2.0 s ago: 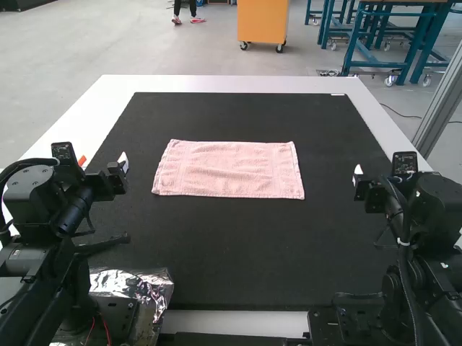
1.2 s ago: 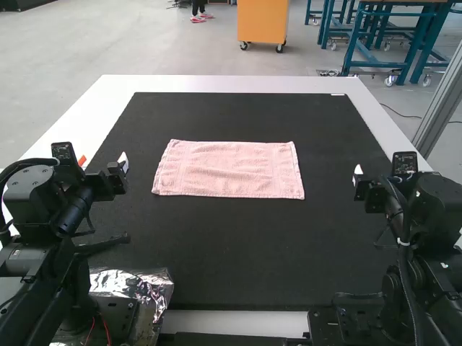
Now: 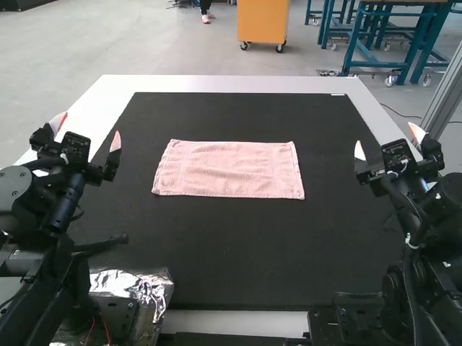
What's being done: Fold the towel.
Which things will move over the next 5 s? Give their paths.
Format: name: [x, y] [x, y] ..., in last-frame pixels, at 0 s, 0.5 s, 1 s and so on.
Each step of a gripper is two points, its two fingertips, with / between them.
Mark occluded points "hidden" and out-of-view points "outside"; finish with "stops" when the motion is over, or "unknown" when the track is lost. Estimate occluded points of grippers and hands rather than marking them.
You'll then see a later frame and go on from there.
robot's left gripper: [65, 120]/[115, 136] [79, 102]/[122, 109] [128, 144]/[158, 143] [147, 147]/[174, 146] [143, 149]/[170, 150] [144, 150]/[170, 151] [147, 153]/[171, 154] [161, 154]/[161, 154] [160, 143]/[160, 143] [155, 145]/[155, 145] [150, 155]/[150, 155]
robot's right gripper: [362, 141]/[410, 122] [353, 102]/[397, 91] [314, 161]/[343, 161] [297, 150]/[322, 150] [288, 151]/[312, 148] [286, 150]/[308, 147] [283, 152]/[305, 148] [292, 151]/[292, 151] [295, 142]/[295, 142] [303, 142]/[303, 142] [307, 160]/[307, 160]

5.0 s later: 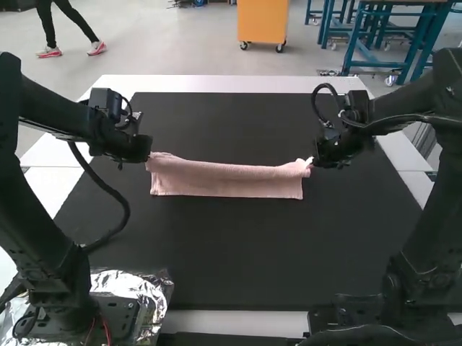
pink towel: [228, 178] [229, 185] [228, 184] [228, 183] [252, 178] [249, 179] [234, 180] [226, 180] [217, 180] [209, 180] [209, 180]
robot's left gripper: [150, 156]/[150, 156] [136, 181]/[159, 181] [126, 155]/[156, 154] [126, 155]/[156, 154] [126, 152]/[156, 151] [125, 149]/[155, 148] stops
robot's right gripper: [307, 161]/[307, 161] [298, 177]/[319, 175] [285, 176]/[309, 172] [294, 184]/[294, 184] [316, 161]/[316, 161] [297, 158]/[297, 158] [246, 160]/[246, 160] [206, 169]/[206, 169] [188, 167]/[188, 167] [173, 146]/[180, 144] [199, 148]/[199, 148]

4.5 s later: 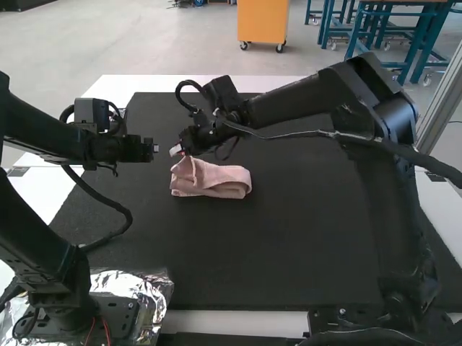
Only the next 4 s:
robot's left gripper: [125, 149]/[155, 148] [125, 148]/[155, 146] [125, 148]/[155, 145] [124, 147]/[155, 145] [123, 128]/[153, 125] [116, 63]/[152, 62] [38, 14]/[91, 14] outside/[27, 22] [49, 101]/[104, 110]
robot's right gripper: [172, 150]/[182, 148] [198, 145]/[198, 145] [199, 167]/[199, 167] [195, 175]/[195, 175] [204, 137]/[204, 137] [243, 11]/[270, 16] outside outside [385, 109]/[439, 107]

